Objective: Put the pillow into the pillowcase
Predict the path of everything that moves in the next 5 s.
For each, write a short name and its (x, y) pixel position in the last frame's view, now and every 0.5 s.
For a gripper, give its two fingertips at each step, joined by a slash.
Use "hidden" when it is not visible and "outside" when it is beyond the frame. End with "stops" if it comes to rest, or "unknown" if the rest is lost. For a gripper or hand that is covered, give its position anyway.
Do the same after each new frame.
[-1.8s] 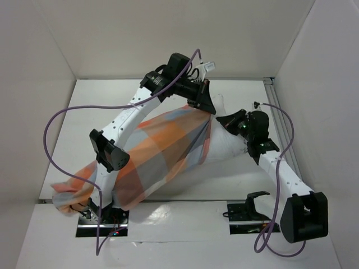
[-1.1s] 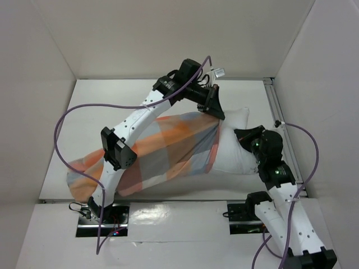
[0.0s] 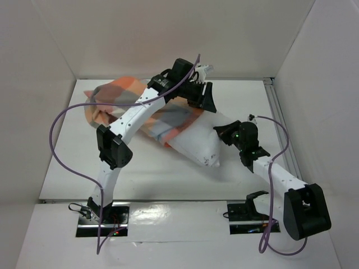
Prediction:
white pillow: (174, 121) (173, 121) (171, 122) (171, 122) (173, 122) (172, 121) (170, 121) (169, 121) (169, 120) (165, 124) (174, 133)
orange and blue checked pillowcase: (144, 110) (142, 111) (140, 112) (139, 113) (140, 114) (139, 114) (139, 115) (138, 115) (138, 115) (128, 130) (141, 132)
robot's left gripper: (209, 110)/(216, 112) (178, 132)/(184, 134) (156, 163)/(172, 169) (165, 153)/(171, 155) (168, 153)/(168, 153) (171, 157)/(171, 157) (167, 160)/(185, 166) (167, 156)/(183, 158) (173, 153)/(173, 153) (203, 135)/(203, 135) (196, 118)/(196, 118)
robot's right gripper: (215, 128)/(215, 128) (213, 126)/(213, 126) (209, 116)/(219, 126) (210, 118)/(221, 127) (217, 135)/(233, 142) (207, 156)/(215, 158) (210, 153)/(210, 153) (209, 150)/(209, 150) (209, 150)/(209, 150) (204, 139)/(204, 139) (220, 140)/(220, 140)

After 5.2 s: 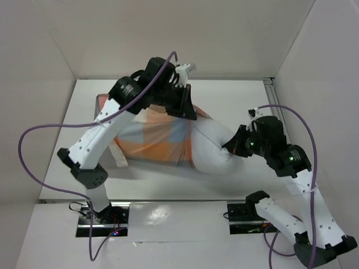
white pillow: (180, 138) (180, 126) (182, 123) (183, 122) (183, 121) (179, 121) (178, 123) (169, 130) (169, 130) (173, 123) (178, 118)
orange and blue checked pillowcase: (149, 131) (141, 120) (142, 116) (141, 114) (140, 113) (151, 117) (147, 123) (143, 132) (144, 130) (162, 112) (165, 103)
robot's left gripper: (196, 117)/(196, 117) (189, 91)/(204, 92) (181, 88)/(199, 93) (186, 112)/(201, 118) (184, 117)/(184, 117) (223, 128)/(223, 128) (227, 123)/(227, 123) (174, 102)/(187, 104) (130, 144)/(138, 143) (154, 112)/(159, 113) (149, 149)/(165, 154)
robot's right gripper: (223, 147)/(223, 147) (219, 109)/(228, 116) (243, 95)/(257, 106) (226, 130)/(241, 138) (223, 129)/(236, 136) (215, 128)/(215, 128) (210, 125)/(210, 125) (212, 130)/(212, 130) (218, 128)/(228, 134) (194, 154)/(194, 154) (202, 143)/(207, 145)

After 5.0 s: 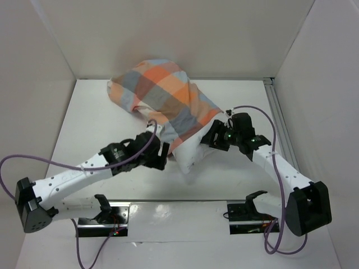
white pillow: (179, 117) (179, 117) (179, 117) (179, 117) (179, 117) (179, 117) (179, 117) (169, 122) (156, 123) (150, 122) (150, 122)
orange and blue checked pillowcase: (165, 102) (165, 102) (165, 102) (165, 102) (165, 102) (165, 102) (165, 102) (159, 102) (153, 101) (151, 98) (150, 98)
robot's left gripper: (149, 156)/(166, 161) (157, 160)/(171, 163) (163, 152)/(163, 152) (134, 141)/(134, 141) (150, 162)/(167, 165) (160, 158)/(173, 160) (166, 151)/(166, 151) (139, 148)/(139, 148) (115, 145)/(115, 145) (106, 140)/(106, 140) (106, 140)/(106, 140)
robot's right gripper: (200, 140)/(210, 145) (200, 137)/(213, 143) (203, 135)/(217, 140) (224, 126)/(235, 130) (220, 124)/(237, 131) (220, 124)/(236, 131) (218, 124)/(234, 131) (220, 124)/(235, 129) (197, 151)/(207, 151) (183, 148)/(196, 146) (180, 145)/(188, 143)

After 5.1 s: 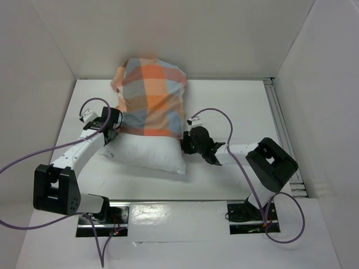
white pillow: (150, 122) (150, 119) (150, 110) (156, 76) (163, 55) (166, 52) (173, 56) (180, 57) (182, 50) (180, 49) (181, 55)
orange and blue checked pillowcase: (150, 98) (150, 96) (150, 93) (157, 92) (166, 92) (169, 87) (175, 82) (181, 85) (185, 82) (182, 82) (185, 86)
robot's left gripper: (106, 140)/(106, 140) (107, 138)/(107, 138) (104, 123)/(104, 123) (107, 72)/(107, 72) (103, 48)/(103, 48) (105, 36)/(105, 36) (118, 42)/(118, 42) (131, 48)/(131, 48) (118, 29)/(118, 29) (136, 30)/(136, 30) (125, 45)/(125, 45)
robot's right gripper: (182, 145)/(186, 144) (191, 137)/(191, 137) (197, 124)/(197, 124) (216, 59)/(216, 59) (225, 32)/(225, 32) (227, 41)/(227, 41) (244, 36)/(244, 36) (233, 47)/(233, 47) (255, 10)/(255, 10) (237, 19)/(237, 19) (245, 30)/(245, 30)

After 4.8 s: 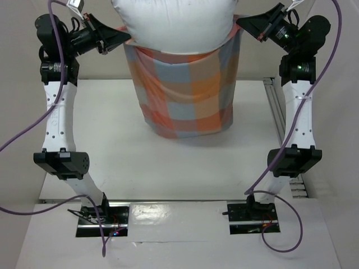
white pillow: (181, 49) (182, 63) (182, 65) (185, 74) (192, 72) (188, 74) (185, 74) (184, 75) (184, 75) (180, 68) (179, 53)
orange and blue checked pillowcase: (184, 85) (186, 88) (186, 91) (191, 98) (196, 98) (194, 98) (193, 98) (192, 98) (191, 98) (187, 90) (182, 77)
robot's left gripper: (129, 35)/(129, 35) (123, 52)/(123, 52) (122, 61)/(122, 61) (126, 75)/(126, 75) (124, 72)/(124, 72) (123, 77)/(127, 69) (116, 75)/(125, 67) (124, 70)/(134, 66) (128, 72)/(128, 72) (110, 40)/(110, 40) (101, 28)/(101, 28)
robot's right gripper: (239, 19)/(239, 19) (243, 36)/(243, 36) (245, 35)/(245, 35) (238, 42)/(238, 42) (241, 37)/(241, 37) (235, 37)/(235, 37) (231, 37)/(231, 37) (229, 38)/(229, 38) (228, 37)/(228, 37) (238, 21)/(238, 21) (249, 22)/(249, 22)

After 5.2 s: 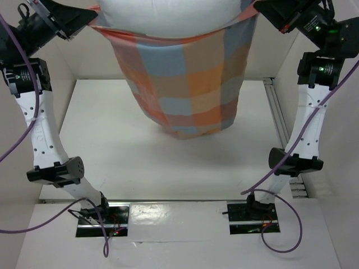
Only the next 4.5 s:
white pillow: (178, 47) (179, 49) (186, 58) (184, 63) (182, 67) (181, 72) (182, 79) (167, 78) (144, 73) (132, 71)
orange and blue checked pillowcase: (180, 71) (181, 80) (188, 77) (185, 78) (183, 79) (181, 80) (181, 75) (166, 70) (143, 66) (134, 63)
robot's left gripper: (94, 12)/(94, 12) (98, 13)/(98, 13) (105, 12)/(105, 12) (112, 20)/(112, 20) (114, 22)/(114, 22) (107, 24)/(107, 24) (95, 10)/(95, 10) (72, 2)/(72, 2) outside (62, 6)/(62, 6)
robot's right gripper: (257, 1)/(257, 1) (257, 2)/(257, 2) outside (246, 14)/(246, 14) (245, 15)/(245, 15) (251, 18)/(251, 18) (273, 0)/(273, 0) outside outside (216, 6)/(216, 6)

